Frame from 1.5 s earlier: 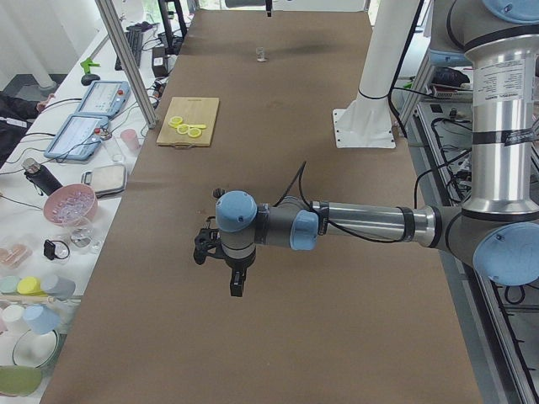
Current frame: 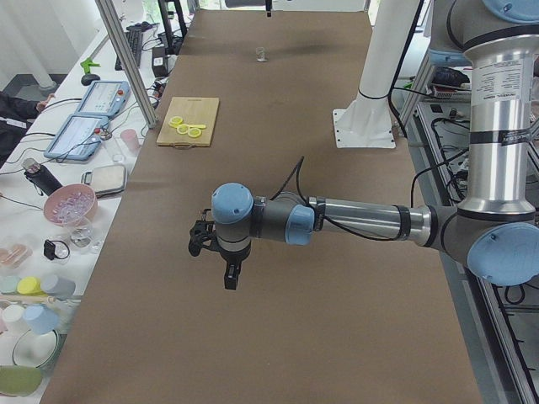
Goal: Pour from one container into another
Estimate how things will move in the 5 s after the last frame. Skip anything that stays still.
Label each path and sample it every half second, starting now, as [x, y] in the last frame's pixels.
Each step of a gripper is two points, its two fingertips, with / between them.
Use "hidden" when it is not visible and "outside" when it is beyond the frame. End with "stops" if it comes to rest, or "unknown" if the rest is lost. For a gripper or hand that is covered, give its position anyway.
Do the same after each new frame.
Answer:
robot's left gripper: [234, 284]/[240, 255] [230, 281]/[237, 252] [224, 276]/[232, 247] [218, 268]/[224, 240] [208, 255]/[213, 227] [202, 235]/[206, 208] [200, 211]/[203, 188] [200, 196]/[202, 175] [204, 190]/[204, 170] [210, 190]/[207, 170] [215, 191]/[211, 173]

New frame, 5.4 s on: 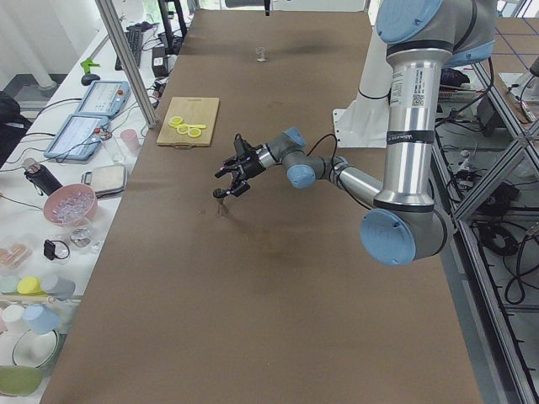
robot's left gripper: [220, 196]/[216, 178] [223, 200]/[219, 183] [220, 204]/[215, 187] [221, 208]/[216, 191] [222, 211]/[217, 194] [222, 210]/[217, 196] [223, 211]/[218, 197] [222, 210]/[218, 198] stops
robot's right gripper: [269, 17]/[269, 9] [268, 17]/[269, 9] [268, 17]/[268, 9] [267, 24]/[266, 16] [272, 37]/[267, 30] [278, 40]/[270, 34] [276, 47]/[266, 41] [275, 51]/[265, 46] [273, 52]/[262, 47] [272, 52]/[261, 48] [265, 56]/[255, 51]

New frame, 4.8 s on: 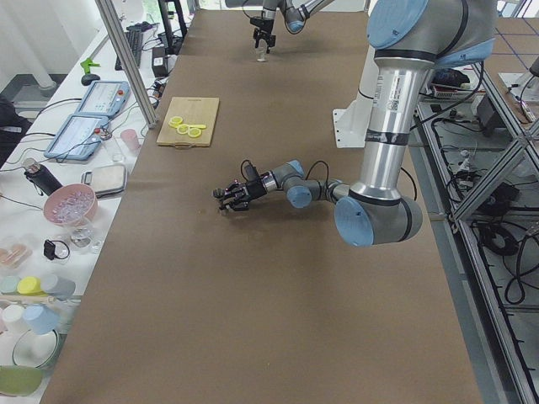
steel jigger: [221, 201] [221, 201] [221, 201] [221, 201] [220, 201] [220, 201] [221, 197] [226, 181] [231, 164] [237, 153] [243, 141]
robot's left gripper: [220, 209]/[218, 201] [220, 208]/[217, 201] [220, 208]/[217, 201] [219, 207]/[217, 201] [219, 208]/[216, 201] [218, 208]/[216, 203] [217, 205]/[216, 201] [219, 190]/[218, 186] [227, 170]/[226, 166] [231, 157]/[231, 153] [238, 144]/[239, 141]
robot's right gripper: [268, 55]/[257, 50] [263, 57]/[253, 52] [262, 58]/[252, 53] [259, 59]/[251, 54] [256, 59]/[249, 53] [256, 60]/[250, 54] [258, 59]/[252, 52] stops

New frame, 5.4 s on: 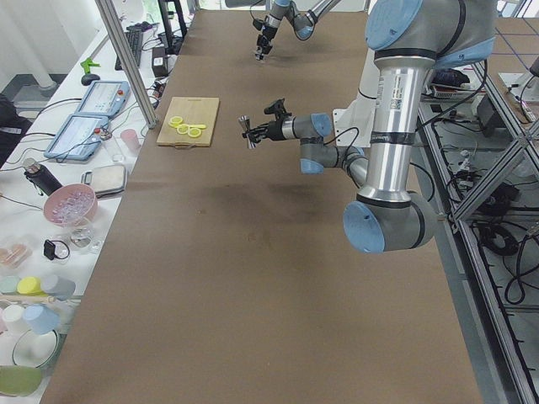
steel jigger: [248, 132] [246, 125] [245, 118] hidden hidden hidden hidden hidden hidden hidden hidden
small clear glass: [260, 55] [259, 54] [257, 52] [256, 57] [256, 63] [257, 67] [262, 66] [265, 66] [265, 67] stops
robot's left gripper: [243, 136]/[246, 134] [250, 128]/[254, 127] [245, 120]/[250, 119] [237, 114]/[241, 114] [238, 107]/[242, 107] [247, 101]/[251, 102] [252, 97]/[256, 98] stops
robot's right gripper: [261, 60]/[258, 56] [262, 58]/[258, 54] [262, 60]/[256, 57] [249, 59]/[241, 57] [255, 66]/[247, 65] [261, 75]/[252, 73] [269, 72]/[260, 71] [272, 73]/[264, 72] [272, 74]/[263, 73] [269, 76]/[260, 75] [266, 78]/[257, 77]

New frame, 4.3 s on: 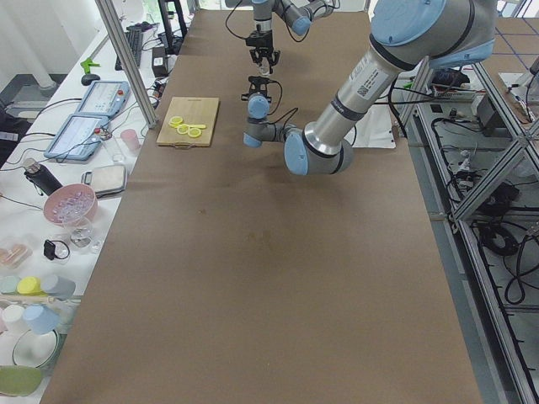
small clear glass: [265, 68] [263, 69] [261, 69] [259, 70] [260, 69] [260, 68] [259, 67] [258, 66] [255, 60] [253, 53] [254, 52]
robot's left gripper: [255, 96]/[259, 97] [255, 96]/[260, 96] [255, 96]/[260, 96] [256, 96]/[260, 96] [256, 95]/[260, 95] [256, 95]/[260, 95] [256, 94]/[260, 95] [256, 94]/[260, 95] [256, 93]/[260, 93] [256, 89]/[260, 89] [252, 84]/[256, 85]
robot's right gripper: [271, 75]/[262, 74] [268, 77]/[259, 76] [265, 79]/[257, 78] [266, 78]/[257, 77] [267, 77]/[258, 77] [267, 76]/[258, 76] [267, 75]/[258, 75] [265, 75]/[255, 74] [261, 70]/[252, 69] [258, 61]/[249, 59] [260, 58]/[252, 56]

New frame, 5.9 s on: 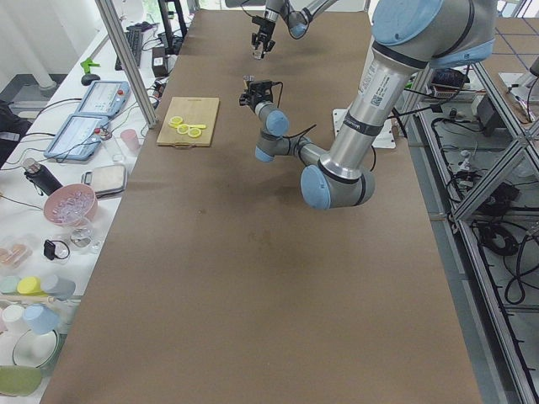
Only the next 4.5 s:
steel jigger: [249, 89] [244, 92] [239, 94] [236, 102] [233, 111] [230, 120] [226, 134] [223, 149] [219, 163] [214, 177]
robot's left gripper: [246, 92]/[251, 91] [240, 93]/[245, 92] [237, 97]/[242, 96] [230, 100]/[233, 98] [230, 113]/[233, 111] [225, 124]/[227, 121] [221, 135]/[222, 132] [220, 153]/[220, 149] [215, 168]/[215, 165] [209, 183]/[209, 179]
robot's right gripper: [262, 59]/[255, 56] [265, 58]/[259, 56] [268, 59]/[261, 56] [268, 60]/[262, 57] [268, 60]/[261, 58] [268, 61]/[262, 58] [269, 61]/[263, 58] [269, 61]/[263, 58] [270, 60]/[264, 58] [274, 59]/[262, 55]

